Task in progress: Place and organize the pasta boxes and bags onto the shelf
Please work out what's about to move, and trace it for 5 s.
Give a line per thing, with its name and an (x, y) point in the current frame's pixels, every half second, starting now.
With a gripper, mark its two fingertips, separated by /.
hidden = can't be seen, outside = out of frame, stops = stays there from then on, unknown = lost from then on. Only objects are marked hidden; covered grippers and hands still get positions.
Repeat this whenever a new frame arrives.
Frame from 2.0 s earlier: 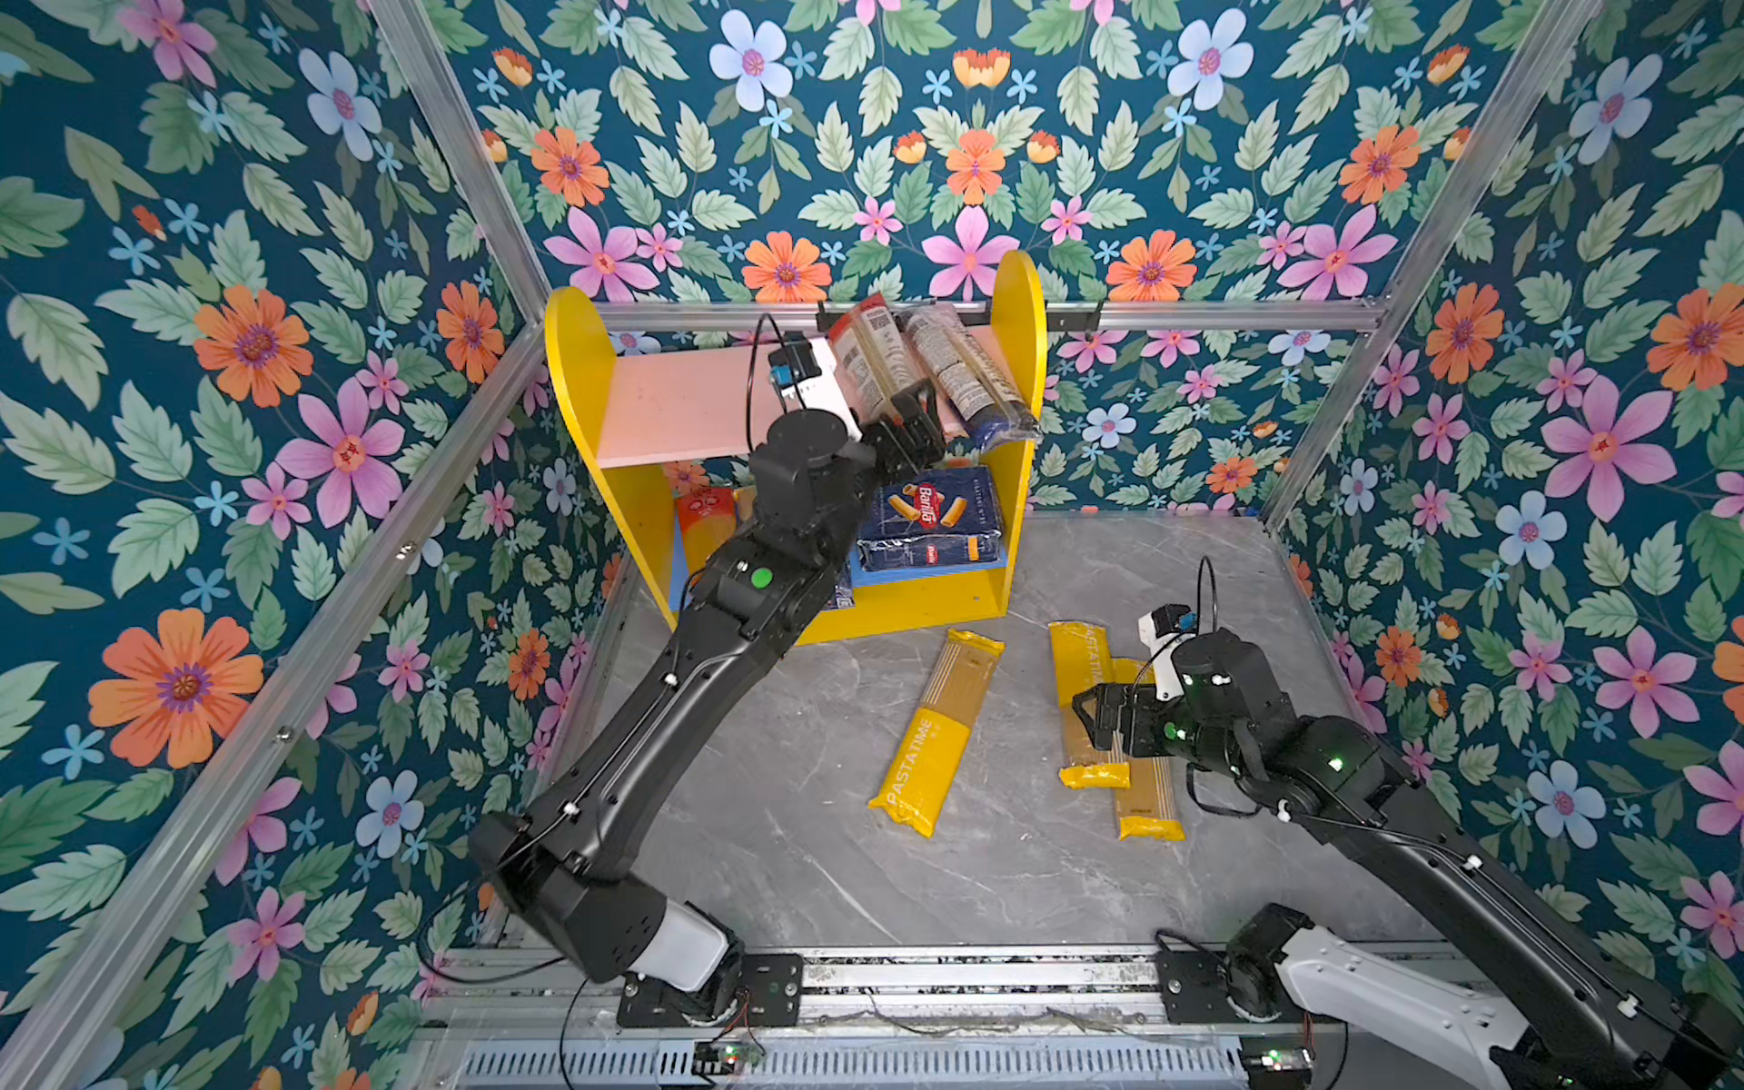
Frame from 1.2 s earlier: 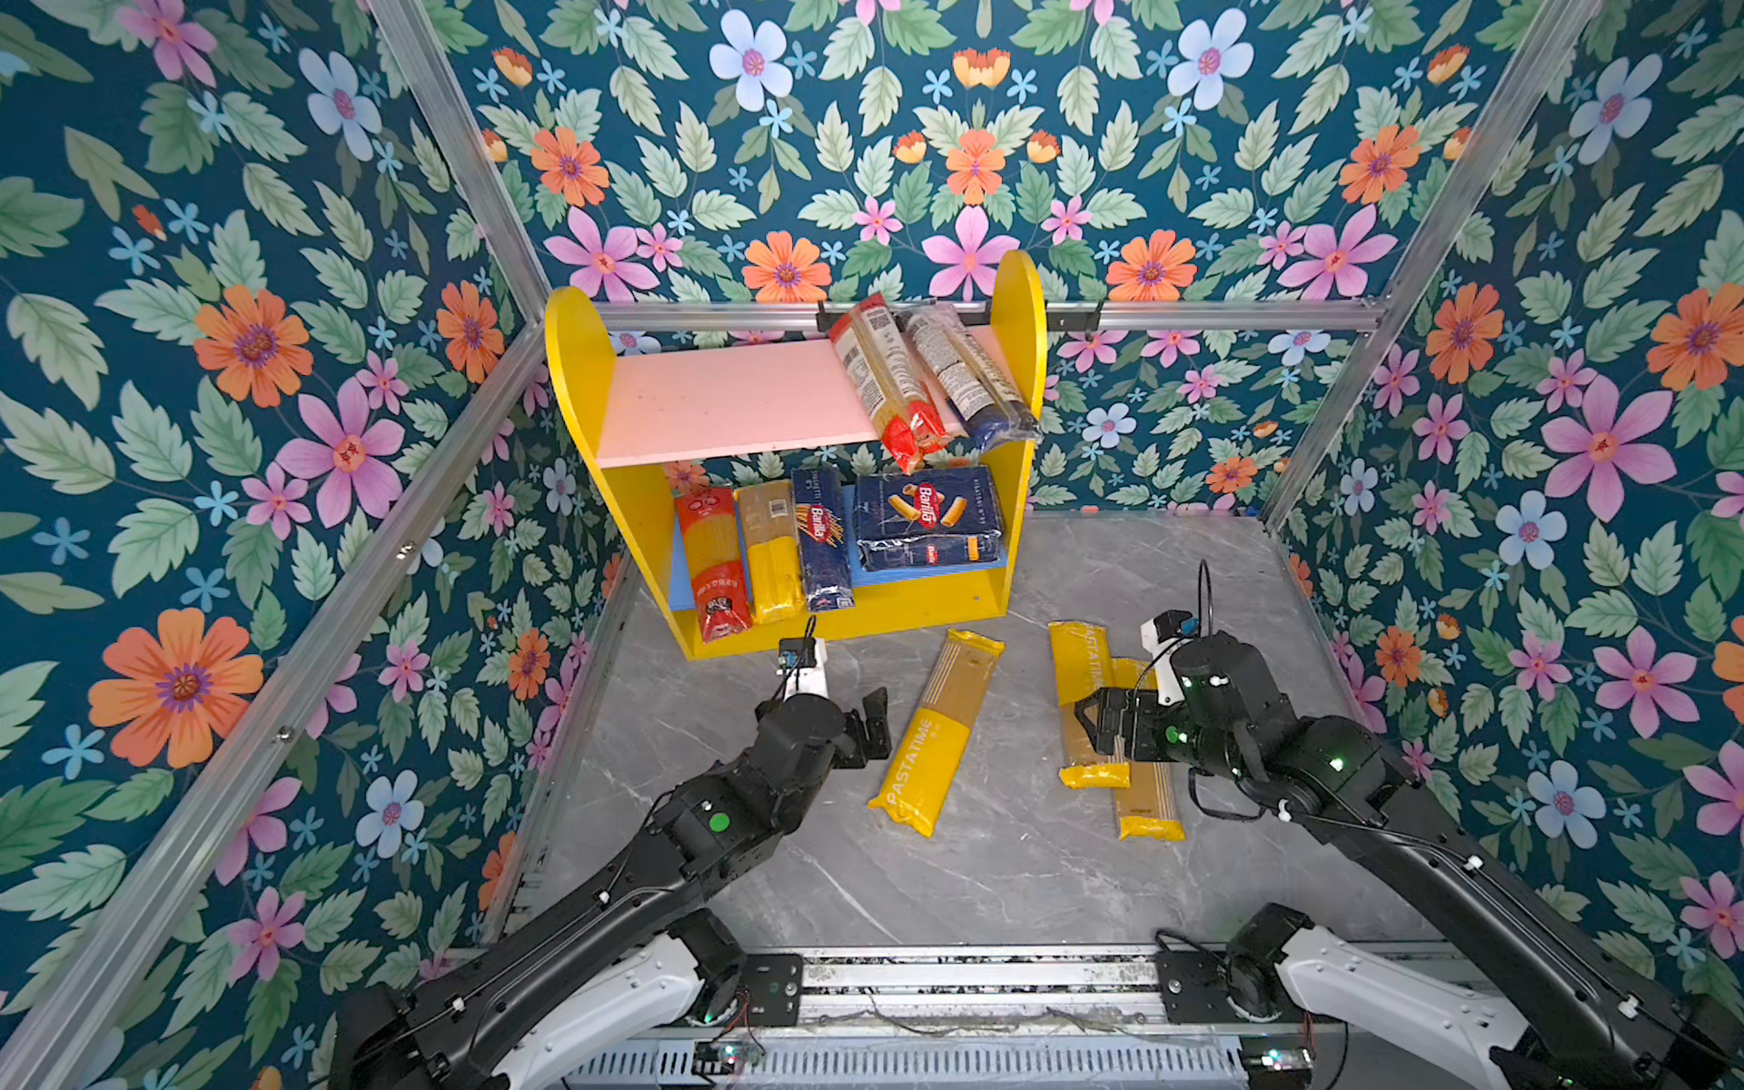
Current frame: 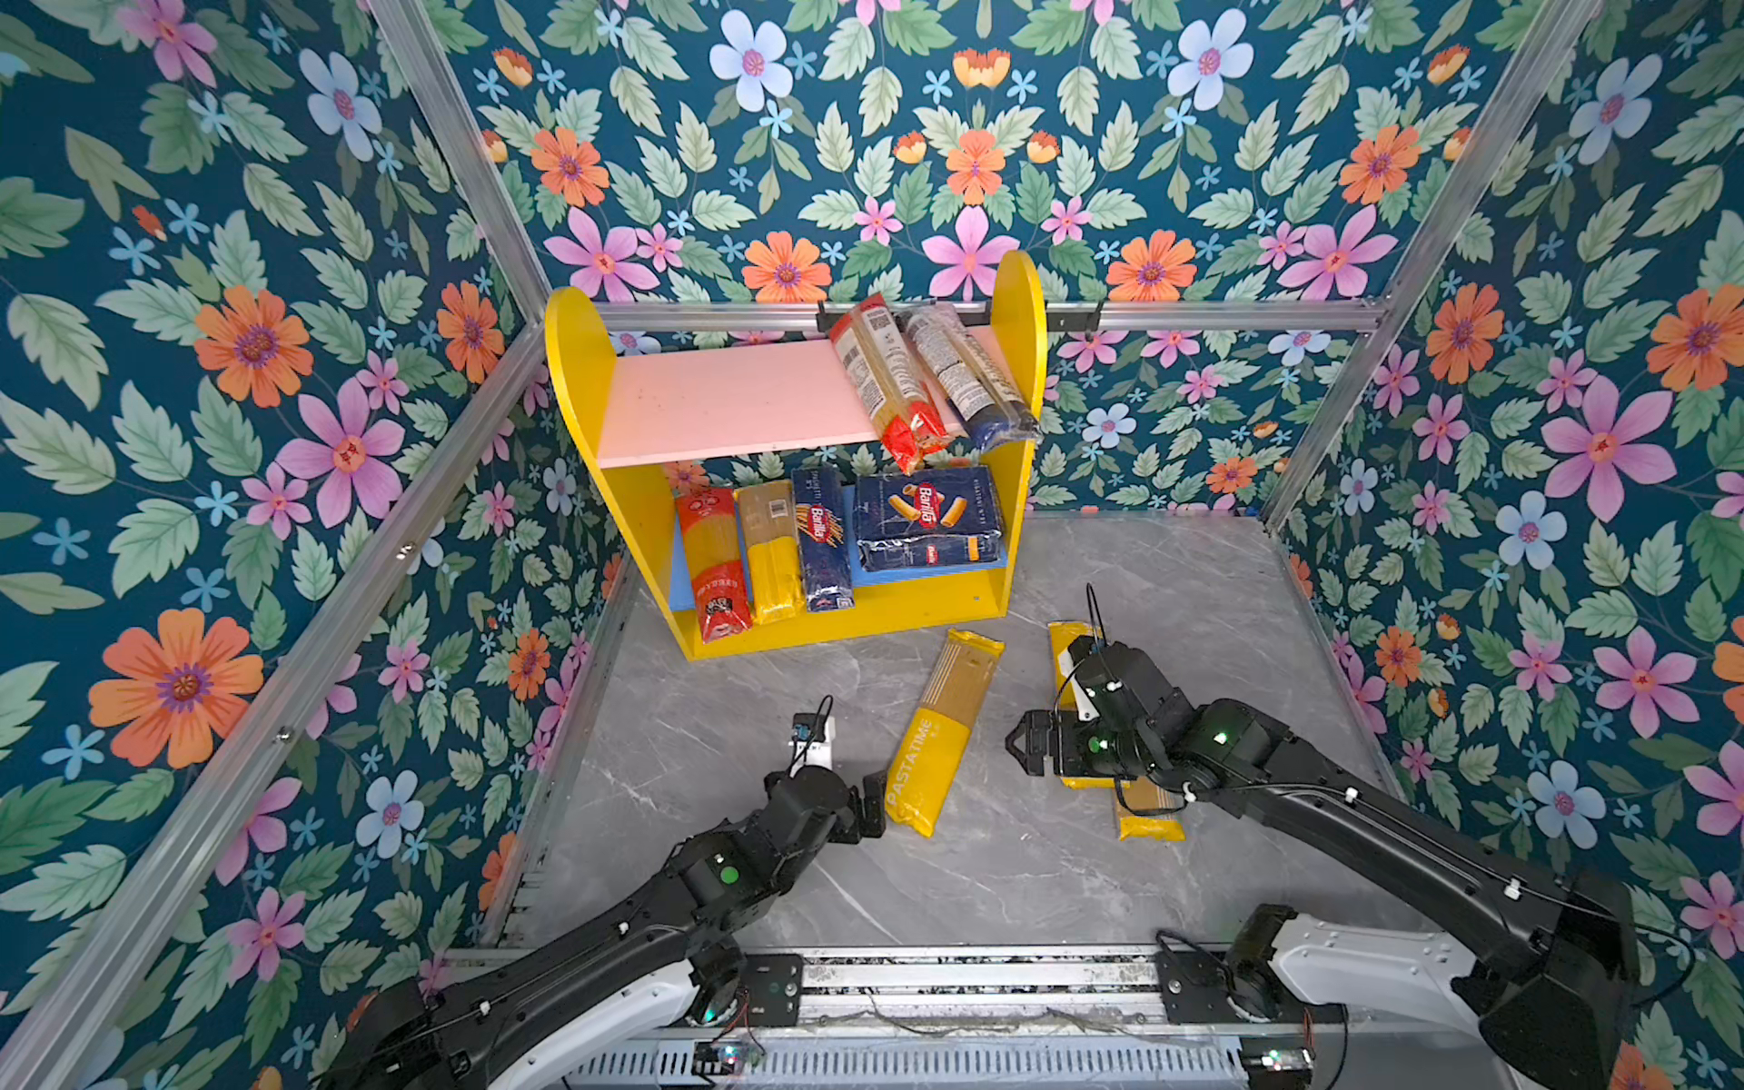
yellow spaghetti bag with clear end: (935, 730) (935, 730) (935, 730) (935, 730) (935, 730) (944, 728) (950, 723) (954, 724) (939, 719) (896, 665) (826, 613)
robot's left gripper: (816, 773)/(884, 777) (821, 783)/(889, 791) (838, 784)/(906, 796) (870, 789)/(937, 809) (886, 780)/(951, 802) (899, 772)/(963, 793) (923, 769)/(957, 780) (931, 775)/(948, 781) (912, 763)/(930, 770) (860, 723)/(880, 732) (788, 695)/(810, 703)
robot's right gripper: (1009, 743)/(1075, 745) (988, 732)/(1053, 735) (991, 731)/(1057, 733) (1009, 743)/(1075, 743) (1045, 746)/(1110, 751) (1056, 749)/(1121, 755) (1054, 742)/(1120, 747) stops

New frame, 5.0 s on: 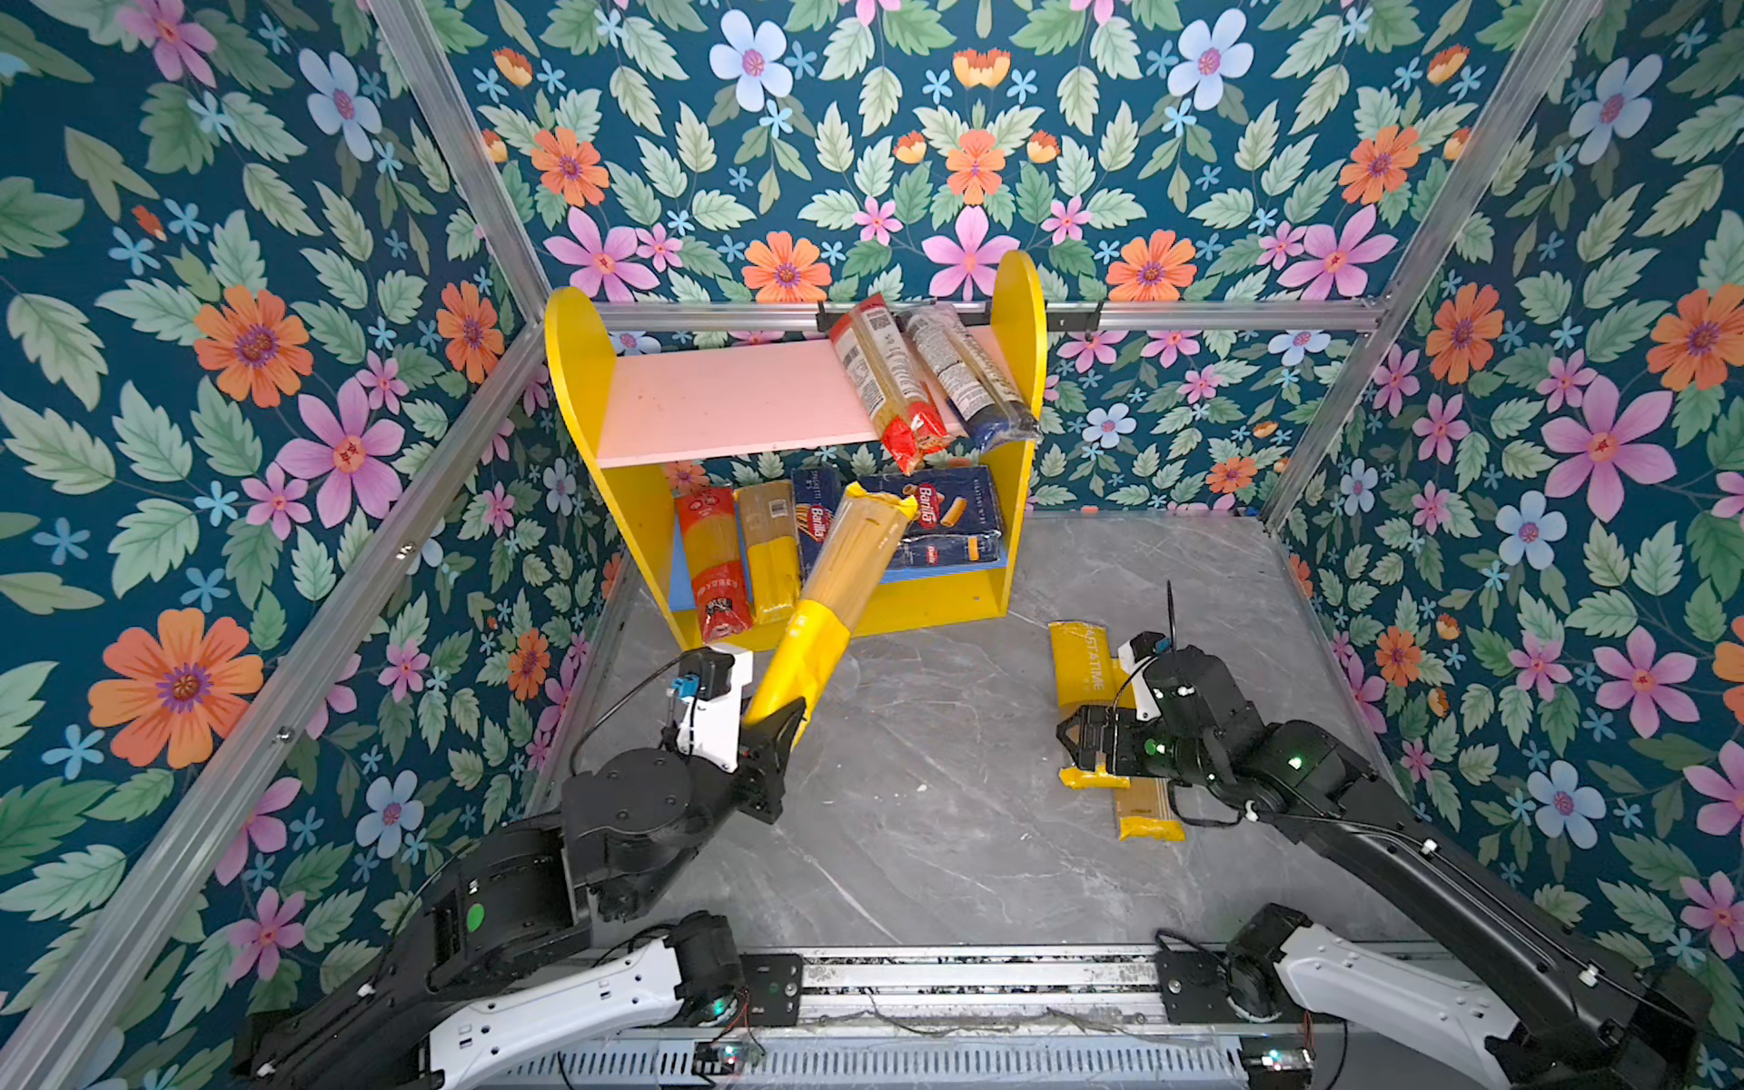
yellow spaghetti bag with clear end: (826, 613) (803, 548) (816, 437) (792, 369) (776, 336) (795, 354) (802, 379) stops
yellow Pastatime spaghetti bag: (1087, 703) (1087, 703) (1087, 703) (1087, 703) (1087, 703) (1087, 703) (1087, 703) (1087, 703) (1087, 703) (1079, 702) (1043, 705)
robot's left gripper: (788, 695)/(810, 703) (767, 642)/(792, 648) (801, 534)/(829, 536) (804, 460)/(829, 460) (788, 397)/(809, 390) (801, 415)/(819, 406) (786, 404)/(844, 374) (821, 488)/(901, 473) (833, 677)/(907, 681) (804, 720)/(875, 720) (775, 729)/(847, 724)
robot's right gripper: (1059, 731)/(1125, 737) (1056, 729)/(1122, 734) (1059, 734)/(1123, 739) (1066, 738)/(1131, 739) (1070, 738)/(1135, 739) (1076, 734)/(1142, 738) (1078, 734)/(1143, 737) (1082, 732)/(1149, 738) (1068, 749)/(1135, 756) (1057, 753)/(1123, 761) (1037, 754)/(1065, 757)

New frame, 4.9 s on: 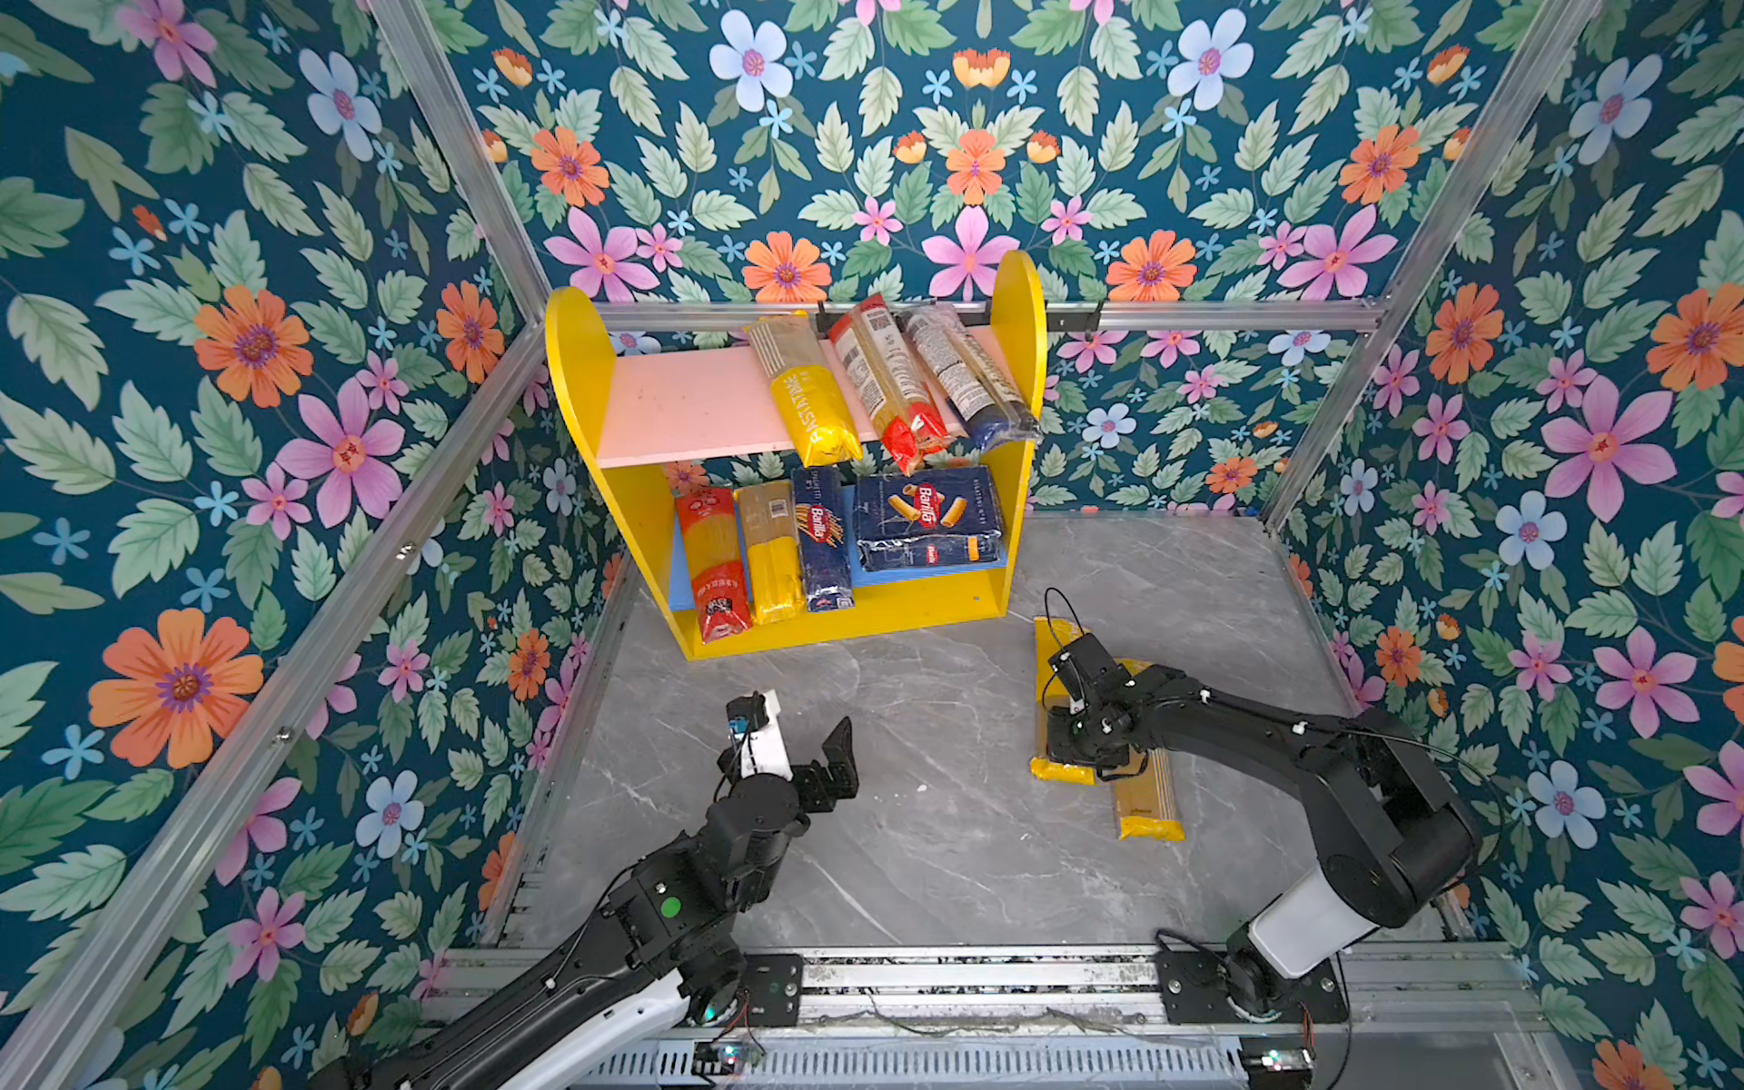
yellow Pastatime spaghetti bag: (1063, 700) (962, 725) (935, 730) (935, 730) (935, 730) (935, 730) (938, 719) (943, 701) (949, 683) (928, 586) (888, 436)
robot's left gripper: (777, 728)/(849, 723) (764, 732)/(838, 727) (775, 754)/(848, 749) (852, 766)/(922, 775) (903, 776)/(971, 789) (902, 780)/(965, 789) (909, 781)/(942, 784) (909, 783)/(931, 787) (918, 761)/(941, 772) (867, 680)/(895, 691) (843, 533)/(877, 541)
robot's right gripper: (1050, 751)/(1078, 755) (945, 779)/(986, 776) (945, 775)/(1003, 771) (1041, 777)/(1110, 783) (1075, 792)/(1144, 800) (1093, 797)/(1162, 806) (1098, 798)/(1169, 807) (1096, 790)/(1167, 800) (1089, 777)/(1160, 785) (1085, 765)/(1156, 772) (1083, 762)/(1154, 768)

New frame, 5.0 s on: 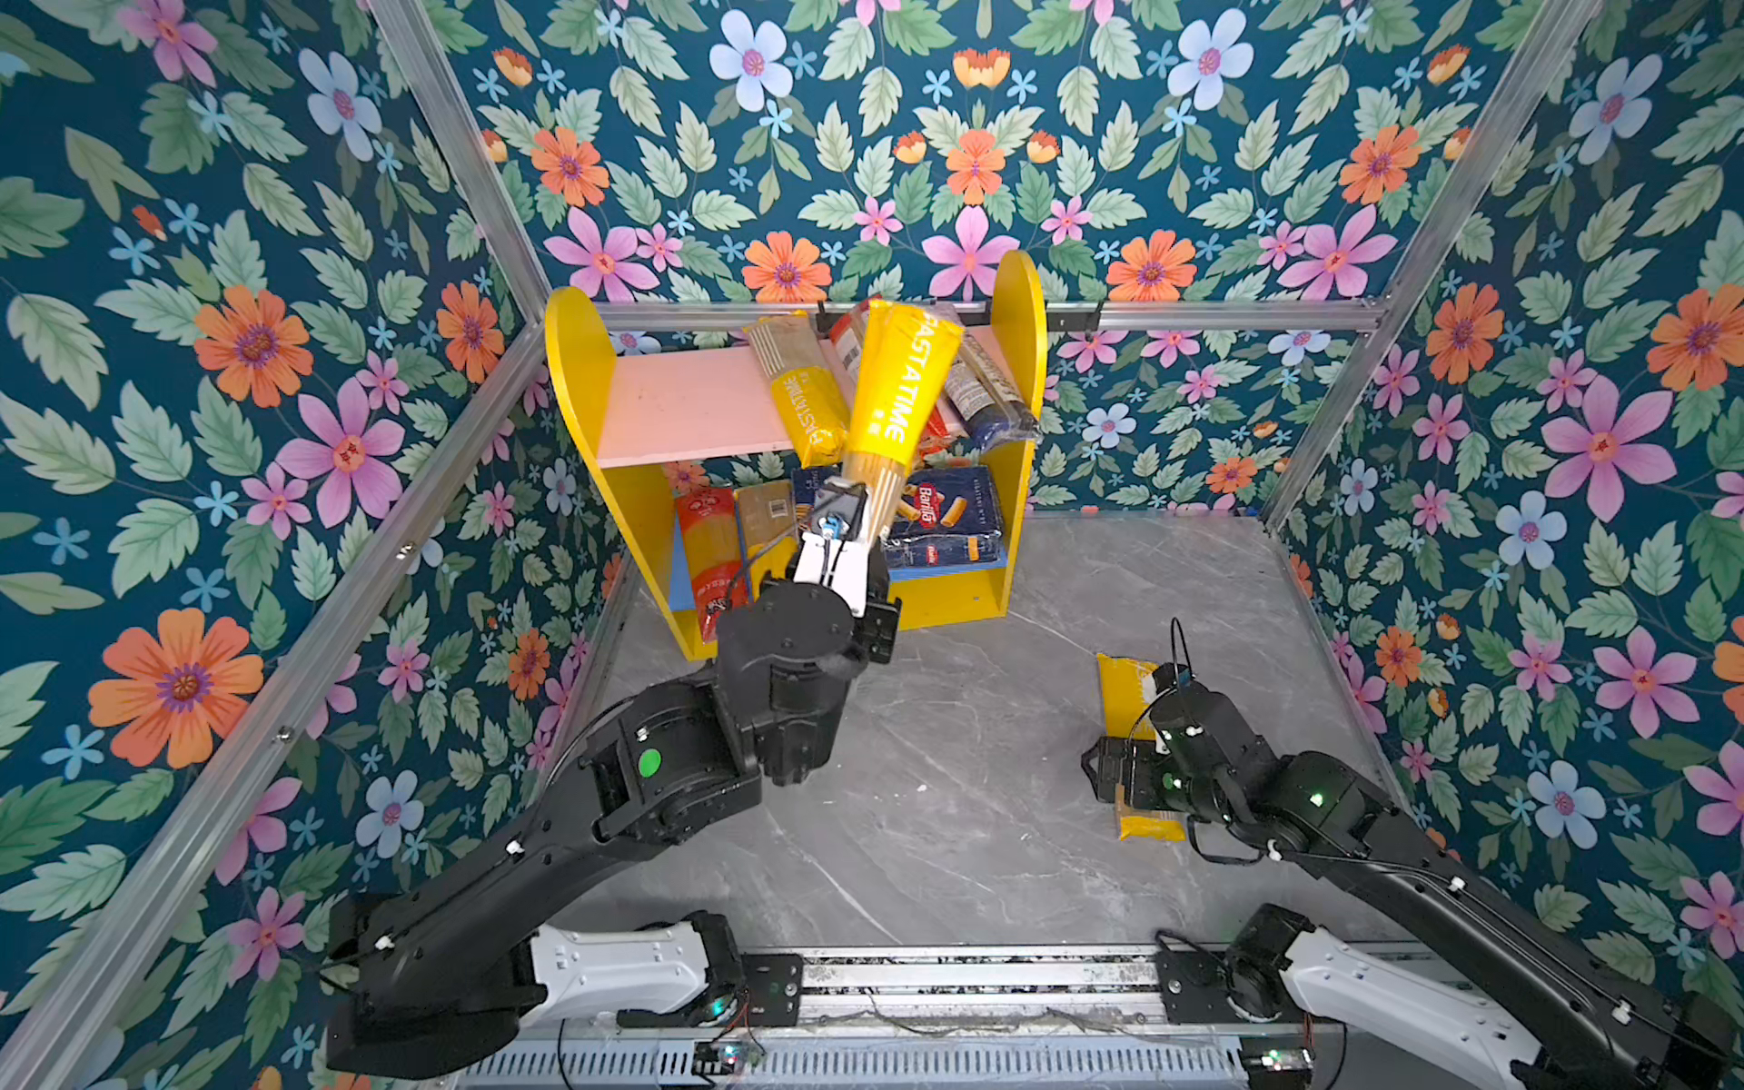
yellow Pastatime spaghetti bag: (888, 436) (742, 343) (679, 322) (692, 339) (717, 390) stops
yellow Pastatime spaghetti bag: (1139, 747) (1139, 747) (1139, 747) (1139, 747) (1139, 747) (1139, 747) (1139, 747) (1139, 747) (1139, 747) (1057, 736) (975, 726)
robot's left gripper: (843, 534)/(877, 541) (753, 400)/(785, 401) (683, 397)/(711, 389) (696, 413)/(722, 403) (674, 391)/(740, 362) (701, 472)/(773, 441) (785, 643)/(861, 633) (820, 726)/(891, 726) (840, 725)/(909, 731) (830, 733)/(897, 739) (820, 744)/(886, 750)
robot's right gripper: (1083, 762)/(1154, 768) (1091, 763)/(1162, 770) (1092, 765)/(1164, 771) (1093, 768)/(1165, 774) (1093, 768)/(1164, 774) (1103, 755)/(1174, 769) (1107, 755)/(1177, 775) (1112, 753)/(1179, 778) (1108, 764)/(1175, 788) (1105, 770)/(1139, 783) (985, 760)/(1017, 764)

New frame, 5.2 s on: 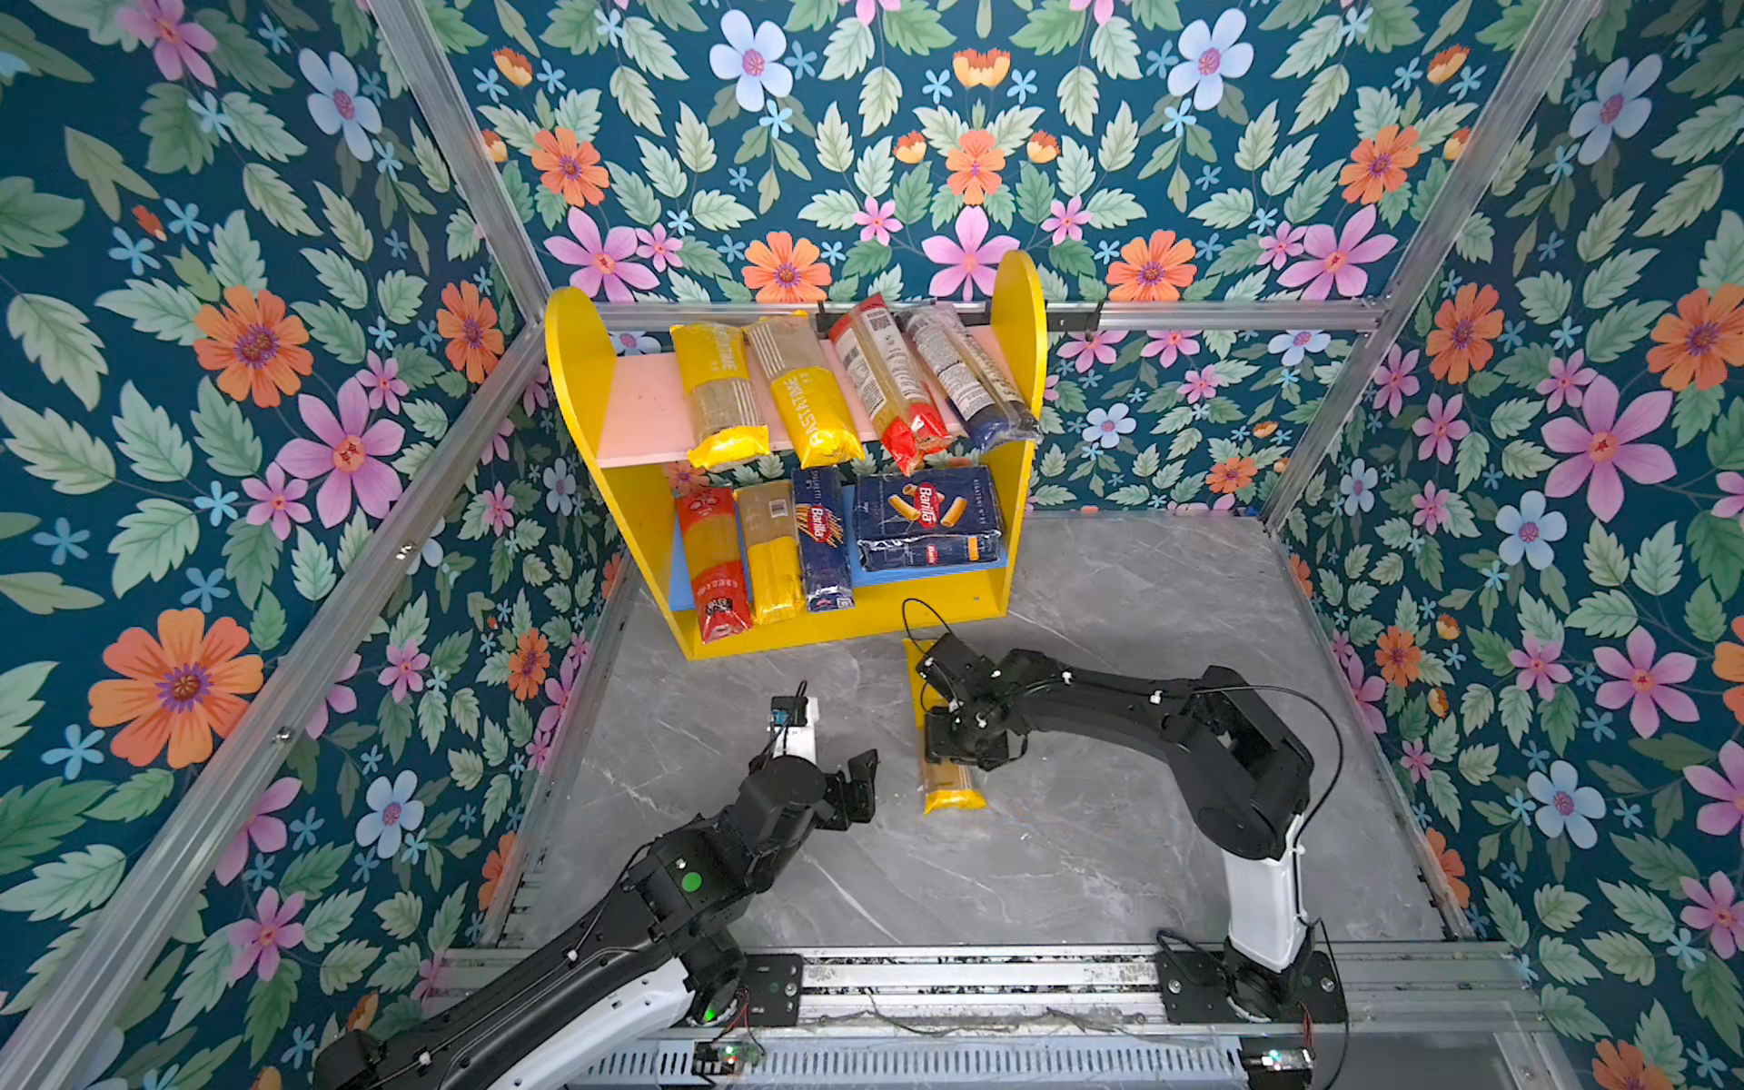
yellow Pastatime spaghetti bag: (943, 722) (929, 728) (929, 728) (929, 728) (924, 725) (924, 730) (958, 705) (919, 581) (785, 431) (629, 349) (625, 370)
robot's left gripper: (809, 753)/(876, 756) (807, 778)/(876, 778) (873, 778)/(944, 786) (900, 768)/(968, 769) (902, 773)/(947, 771) (914, 779)/(936, 779) (940, 770)/(965, 778) (906, 668)/(936, 677) (745, 474)/(782, 473) (634, 405)/(667, 400) (630, 419)/(660, 414)
robot's right gripper: (930, 754)/(970, 757) (940, 750)/(1002, 754) (1034, 775)/(1100, 787) (1074, 778)/(1139, 793) (1081, 778)/(1147, 791) (1081, 772)/(1147, 785) (1086, 762)/(1153, 776) (1087, 752)/(1155, 766) (1081, 743)/(1148, 755) (1090, 730)/(1156, 745) (1086, 721)/(1148, 739)

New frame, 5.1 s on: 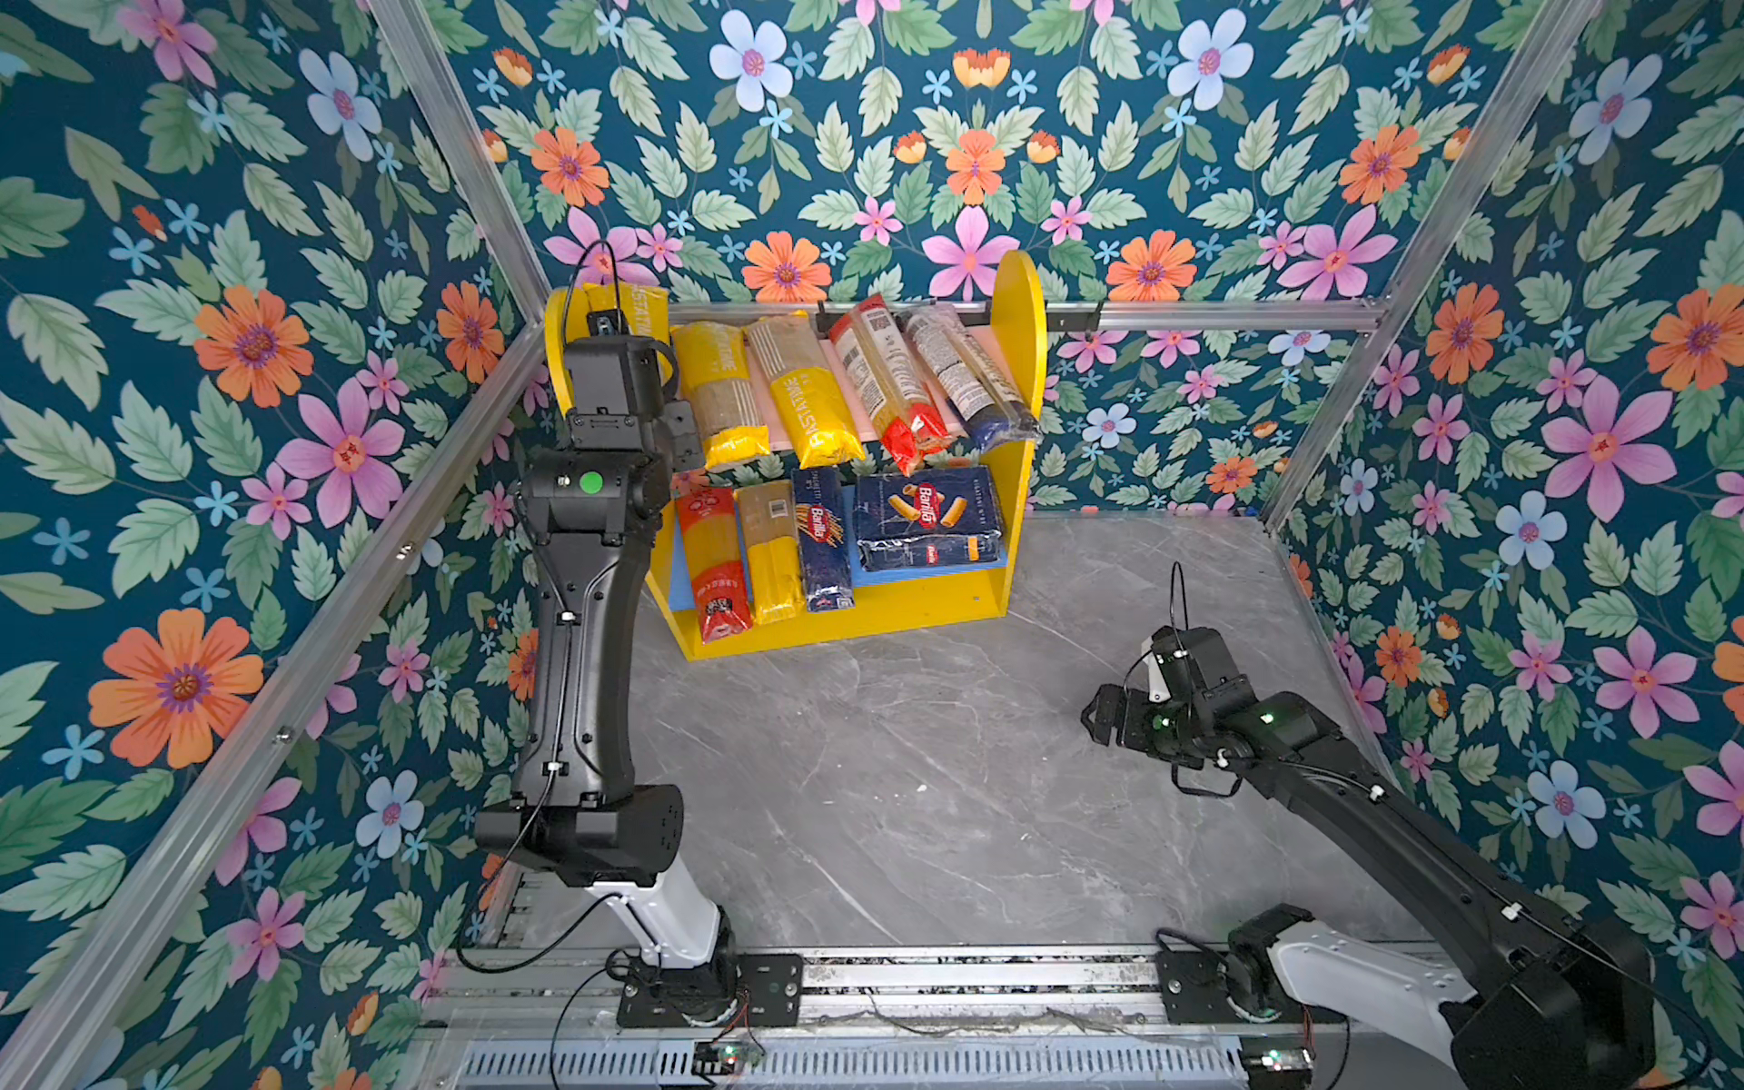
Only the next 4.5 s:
yellow Pastatime spaghetti bag: (627, 373) (643, 403) stops
robot's left gripper: (630, 422)/(662, 416) (589, 400)/(682, 376) (609, 489)/(688, 464) (709, 423)/(786, 406) (697, 414)/(780, 396) (705, 422)/(786, 406) (726, 427)/(763, 419) (727, 435)/(774, 426) (700, 432)/(794, 418) (687, 613)/(775, 605)

